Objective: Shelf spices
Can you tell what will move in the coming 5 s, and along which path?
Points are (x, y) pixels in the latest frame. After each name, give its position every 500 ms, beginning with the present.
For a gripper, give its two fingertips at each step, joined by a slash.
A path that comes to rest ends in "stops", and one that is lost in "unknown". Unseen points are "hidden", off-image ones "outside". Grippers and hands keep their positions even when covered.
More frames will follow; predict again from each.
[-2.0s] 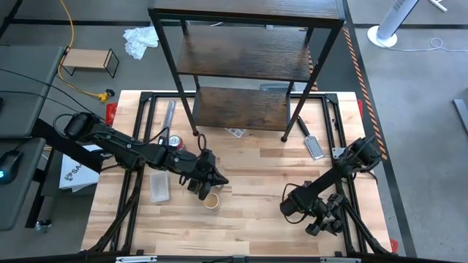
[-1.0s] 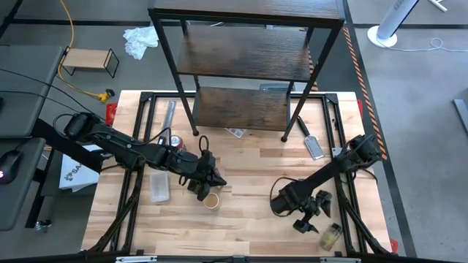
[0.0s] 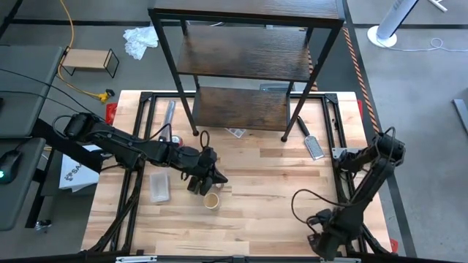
robot's right gripper: (327, 247)/(344, 241) (311, 233)/(328, 229) (317, 243)/(334, 238) (284, 220)/(299, 216) (326, 254)/(342, 246) outside/(348, 256) (308, 256)/(323, 248) (294, 235)/(310, 231) (274, 217)/(289, 213) (299, 208)/(293, 192) (303, 220)/(294, 205)

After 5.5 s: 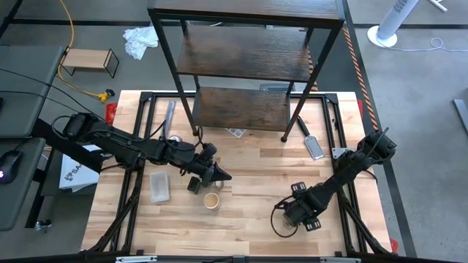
spice jar with black lid: (290, 219) (272, 220) (258, 220) (260, 221) (261, 221) (264, 199) (267, 169) (267, 156) (268, 157) (262, 153) (259, 152)
robot's left gripper: (231, 178)/(231, 178) (230, 183)/(230, 183) (215, 206)/(215, 206) (208, 212)/(208, 212) (208, 210)/(208, 210) (224, 192)/(224, 192) (238, 150)/(236, 155) (264, 155)/(262, 164) (266, 146)/(263, 154) stops
robot's right gripper: (304, 217)/(299, 202) (289, 214)/(287, 206) (259, 217)/(270, 210) (254, 214)/(267, 216) (252, 213)/(266, 215) (256, 194)/(264, 193) (266, 147)/(270, 144) (259, 143)/(260, 139) (260, 141)/(262, 137) (255, 135)/(256, 131) (260, 133)/(262, 124)

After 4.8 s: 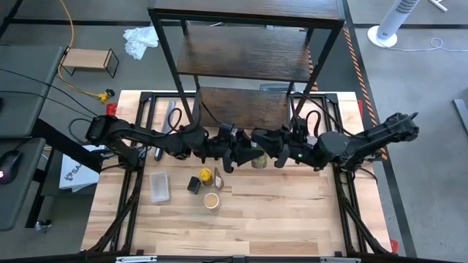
spice jar with black lid: (259, 150) (259, 155) (260, 158) (259, 159) (259, 158) (260, 158) (267, 163) (282, 178) (292, 197) (293, 202) (292, 203)
robot's left gripper: (265, 145)/(264, 151) (265, 153)/(264, 157) (265, 155)/(264, 159) (265, 158)/(264, 162) (265, 157)/(264, 161) (265, 157)/(264, 161) (263, 162)/(260, 171) (240, 140)/(239, 153) (226, 121)/(230, 132) (229, 123)/(233, 134) (228, 125)/(233, 136)
robot's right gripper: (254, 136)/(255, 131) (280, 135)/(280, 125) (264, 153)/(270, 143) (251, 151)/(256, 139) (256, 153)/(259, 144) (256, 151)/(259, 142) (259, 153)/(261, 145) (287, 176)/(291, 168) (288, 199)/(295, 193) stops

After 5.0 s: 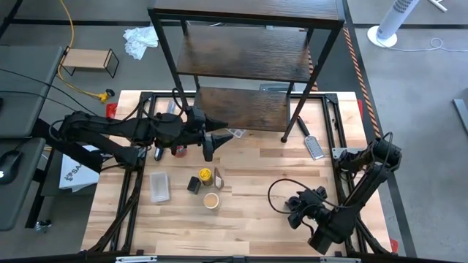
robot's left gripper: (228, 125)/(233, 136) (212, 126)/(215, 137) (195, 170)/(197, 180) (186, 165)/(187, 174) (183, 145)/(186, 152) (196, 147)/(200, 151) (203, 151)/(206, 155) (198, 147)/(201, 154) (200, 143)/(202, 153) (203, 154)/(204, 160) (196, 200)/(195, 205)
robot's right gripper: (286, 202)/(297, 192) (292, 186)/(303, 178) (263, 174)/(271, 164) (250, 150)/(259, 145) (246, 149)/(255, 141) (246, 143)/(254, 131) (247, 142)/(255, 131) (245, 139)/(254, 132) (245, 133)/(254, 129) (244, 139)/(253, 131) (247, 146)/(255, 137)

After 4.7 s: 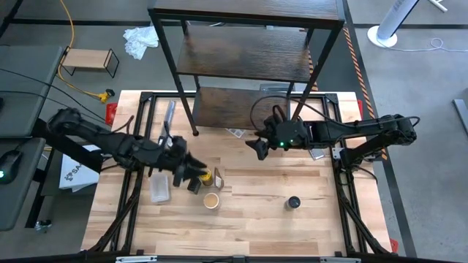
robot's left gripper: (206, 168)/(207, 174) (202, 190)/(202, 195) (204, 191)/(201, 201) (203, 194)/(201, 207) (204, 184)/(207, 201) (208, 187)/(208, 206) (209, 191)/(206, 210) (211, 192)/(210, 211) (214, 193)/(212, 212) (214, 193)/(213, 207) (224, 158)/(229, 172)
robot's right gripper: (246, 142)/(254, 134) (247, 146)/(255, 137) (247, 146)/(255, 138) (247, 146)/(255, 137) (248, 146)/(257, 137) (250, 146)/(258, 137) (249, 151)/(257, 141) (249, 151)/(257, 142) (250, 152)/(258, 142) (250, 151)/(258, 141) (252, 146)/(260, 136)

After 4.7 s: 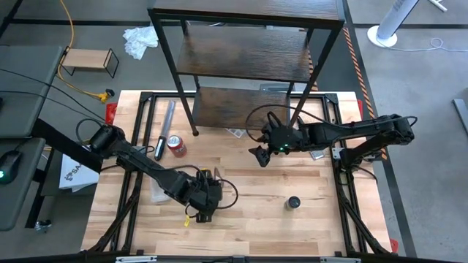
robot's left gripper: (215, 189)/(215, 204) (218, 131)/(227, 141) (205, 103)/(216, 110) (205, 105)/(216, 110) (204, 103)/(219, 110) (211, 97)/(226, 107) (226, 120)/(233, 126) (243, 124)/(243, 124) (232, 122)/(232, 122) (230, 113)/(230, 113) (225, 114)/(225, 114)
robot's right gripper: (249, 151)/(257, 141) (252, 144)/(261, 135) (252, 144)/(261, 135) (252, 145)/(261, 136) (252, 145)/(261, 136) (252, 145)/(260, 136) (253, 145)/(261, 135) (263, 140)/(271, 130) stops

